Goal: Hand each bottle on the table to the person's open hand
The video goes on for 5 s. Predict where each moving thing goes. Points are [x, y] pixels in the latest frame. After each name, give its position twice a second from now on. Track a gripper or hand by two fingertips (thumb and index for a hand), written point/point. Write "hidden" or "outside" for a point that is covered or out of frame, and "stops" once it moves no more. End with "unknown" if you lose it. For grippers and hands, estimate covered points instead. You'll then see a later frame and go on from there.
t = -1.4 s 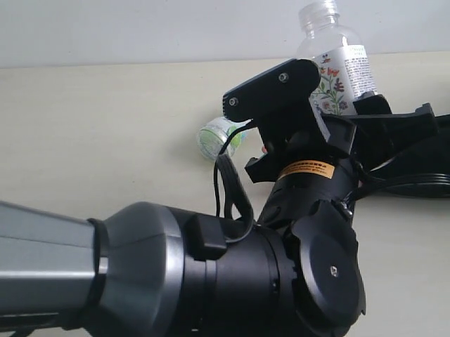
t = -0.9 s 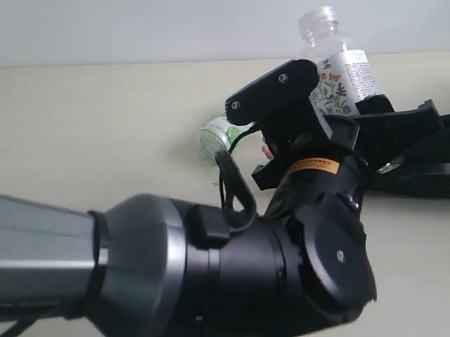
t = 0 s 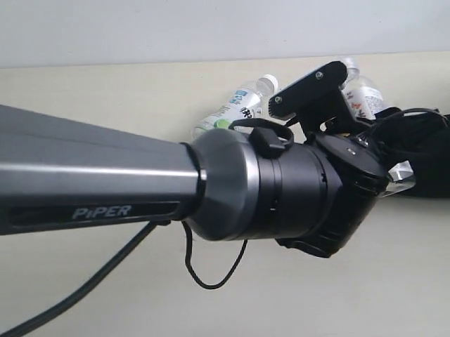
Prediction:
clear bottle with floral label: [372, 129] [356, 134] [340, 139] [337, 141] [338, 143] [334, 145] [344, 121] hidden hidden hidden hidden
person's hand: [316, 109]/[271, 140] [320, 107]/[273, 140] [323, 105]/[275, 140] [333, 97]/[278, 140] [335, 94]/[280, 140] [331, 96]/[280, 140] [338, 80]/[291, 119] outside outside outside outside
robot's left gripper: [371, 160]/[427, 139] [352, 160]/[401, 137] [334, 171]/[379, 151] [337, 172]/[382, 152] [341, 174]/[384, 152] [333, 179]/[394, 146] [342, 145]/[415, 102] [377, 46]/[384, 43] [432, 24]/[437, 25] outside [317, 13]/[320, 16]

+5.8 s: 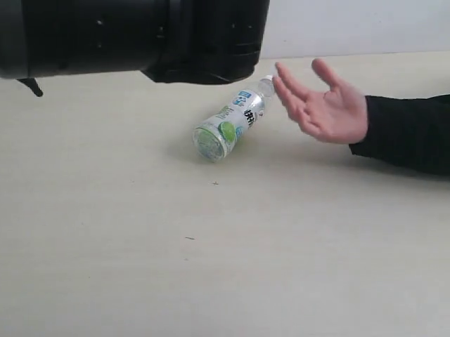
clear bottle with lime label: [233, 120] [233, 120] [233, 120] [233, 120] [234, 120] [234, 120] [232, 119] [228, 116] [230, 117] [227, 68] [305, 60]
person's hand: [315, 60]/[277, 64] [302, 98]/[262, 124] [304, 96]/[263, 122] stops
robot's left gripper: outside outside [419, 43]/[420, 43] [204, 74]/[204, 74] [224, 64]/[245, 83] [223, 78]/[250, 102] [219, 86]/[252, 114] [219, 106]/[250, 133] [215, 120]/[244, 147] [214, 83]/[245, 100] [261, 65]/[310, 68]

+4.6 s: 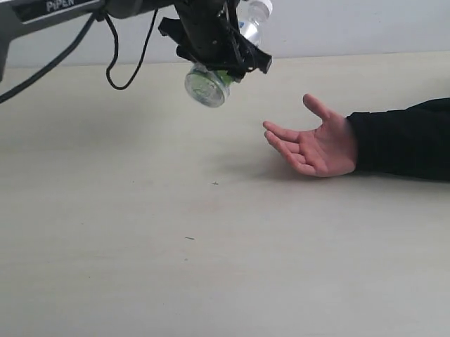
clear bottle with lime label: [226, 55] [325, 61] [332, 108] [326, 125] [325, 128] [324, 136] [325, 139] [332, 102] [340, 63] hidden hidden
person's hand: [306, 96]/[264, 124] [308, 95]/[264, 122] [308, 96]/[265, 123] [308, 96]/[266, 124] [309, 96]/[266, 124] [312, 96]/[267, 123] [318, 97]/[268, 120] [330, 57]/[282, 72] [341, 18]/[297, 27] outside outside
robot's left gripper: [214, 69]/[248, 84] [297, 74]/[352, 72] [336, 139]/[385, 125] [327, 151]/[371, 138] [327, 156]/[370, 143] [322, 158]/[375, 141] [323, 130]/[383, 117] [310, 70]/[377, 71] outside/[374, 30] outside/[317, 39] [369, 5]/[370, 5]

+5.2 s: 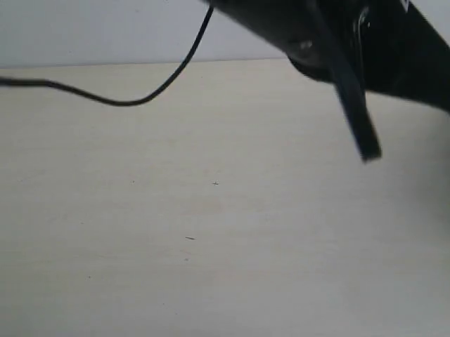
robot's left gripper: [383, 68]/[385, 69] [347, 129]/[348, 130] [250, 179]/[251, 181] [239, 200]/[239, 202] [207, 220]/[208, 221] outside outside outside outside outside outside

